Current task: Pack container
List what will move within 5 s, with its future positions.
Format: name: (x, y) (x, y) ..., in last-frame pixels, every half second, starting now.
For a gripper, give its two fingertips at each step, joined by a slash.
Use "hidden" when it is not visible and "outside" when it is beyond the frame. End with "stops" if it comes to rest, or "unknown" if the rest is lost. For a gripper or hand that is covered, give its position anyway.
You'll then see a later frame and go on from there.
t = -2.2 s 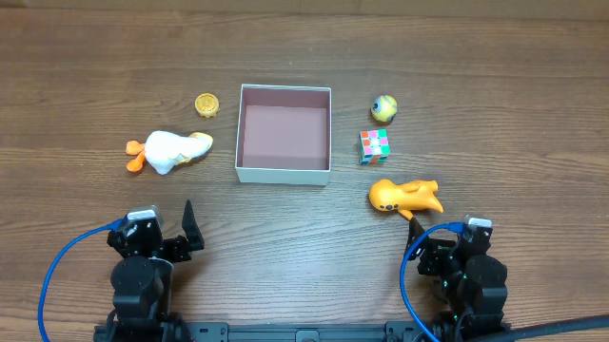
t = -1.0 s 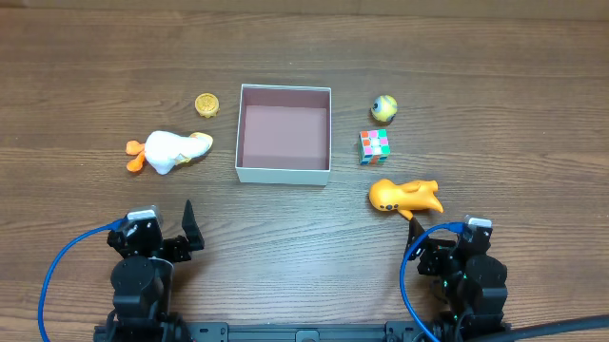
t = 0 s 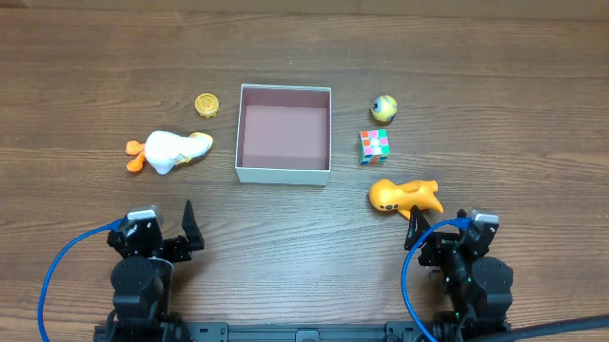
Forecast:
multicolored puzzle cube: (374, 147) (374, 147) (374, 147) (374, 147) (374, 147) (374, 147) (374, 147) (374, 147) (376, 149) (379, 150) (375, 127)
robot's right gripper: (414, 209)/(457, 212) (416, 201)/(459, 201) (406, 177)/(450, 179) (383, 177)/(426, 184) (382, 130)/(426, 130) (366, 136)/(405, 137) (354, 133)/(395, 129) (360, 141)/(397, 140) (364, 144)/(394, 144) (369, 148)/(393, 148) (371, 125)/(395, 126)

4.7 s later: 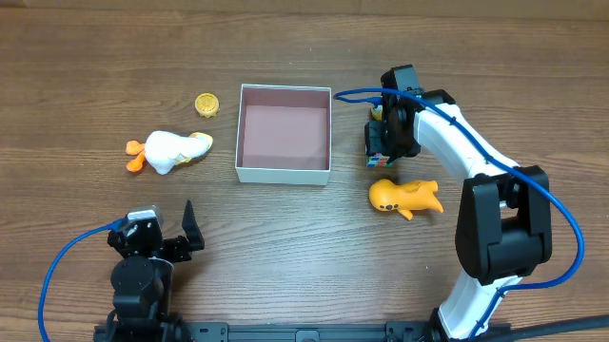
multicolored puzzle cube: (380, 150) (372, 115) (367, 92) (306, 102) (306, 100) (309, 99) (314, 112) (314, 115) (313, 118) (313, 119) (325, 117)
robot's right gripper: (369, 149)/(393, 149) (372, 108)/(398, 109) (321, 90)/(348, 85) (295, 105)/(319, 99) (297, 99)/(321, 95) (301, 96)/(326, 95) (304, 110)/(329, 109) (297, 108)/(333, 107) (276, 120)/(294, 116) (279, 113)/(281, 113) (306, 108)/(307, 108)

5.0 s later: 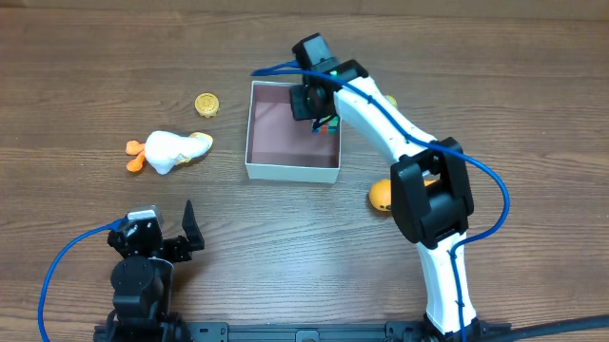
white box with pink interior: (294, 132) (304, 131) (300, 129) (294, 132) (283, 142) (275, 150) stops
multicolored puzzle cube: (325, 117) (340, 120) (336, 118) (329, 120) (317, 127) (307, 132) hidden hidden (307, 132) stops
robot's right gripper: (308, 108)/(308, 108) (288, 113)/(316, 108) (268, 128)/(295, 120) (259, 143)/(285, 133) (260, 158)/(286, 147) (244, 174)/(269, 160) (254, 155)/(282, 140) (277, 77)/(317, 64) (376, 52)/(413, 55) (378, 90)/(411, 93) (376, 94)/(406, 98)

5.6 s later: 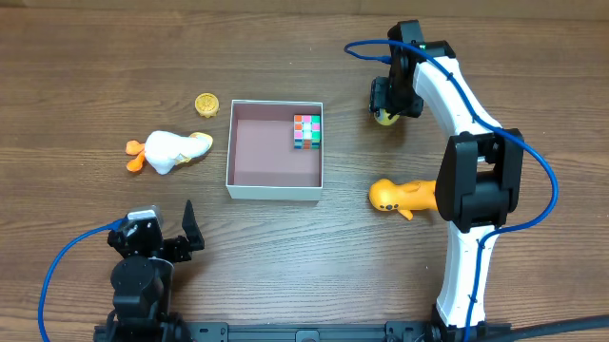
small yellow patterned ball: (385, 112) (385, 112) (391, 79) (352, 92) (312, 105) (286, 117) (279, 126) (276, 129) (276, 128) (278, 125) (279, 131)
robot's right gripper: (376, 109)/(400, 111) (380, 109)/(396, 111) (386, 72)/(403, 74) (312, 93)/(329, 90) (277, 102)/(294, 97) (279, 118)/(295, 112) (270, 126)/(286, 120) (266, 131)/(282, 126) (264, 128)/(280, 122) (269, 125)/(283, 119) (271, 133)/(285, 126)

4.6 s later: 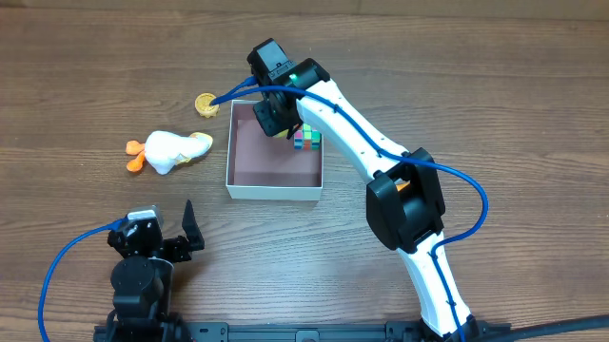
robot's right gripper: (269, 125)/(283, 118) (271, 133)/(285, 126) (267, 136)/(289, 125) (265, 129)/(287, 117) (266, 130)/(289, 117) (268, 134)/(293, 121) (272, 135)/(281, 129) (262, 134)/(270, 129) (258, 126)/(263, 123) (269, 119)/(274, 116) (270, 120)/(272, 119)

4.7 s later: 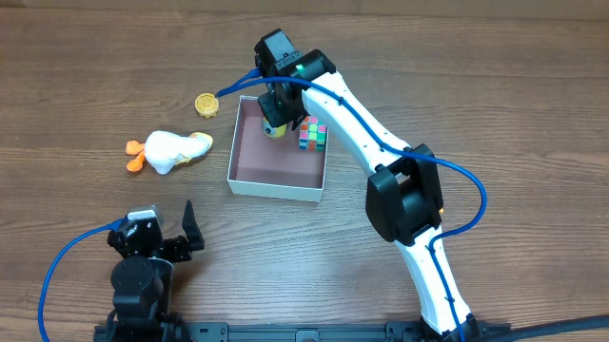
robot's right gripper: (277, 115)/(282, 113) (264, 124)/(267, 123) (265, 131)/(267, 129) (281, 125)/(283, 124) (284, 125)/(285, 124) (272, 103)/(277, 101) (356, 79)/(390, 82) (360, 77)/(394, 82) (371, 81)/(410, 82) (391, 139)/(431, 144) (390, 171)/(422, 178)

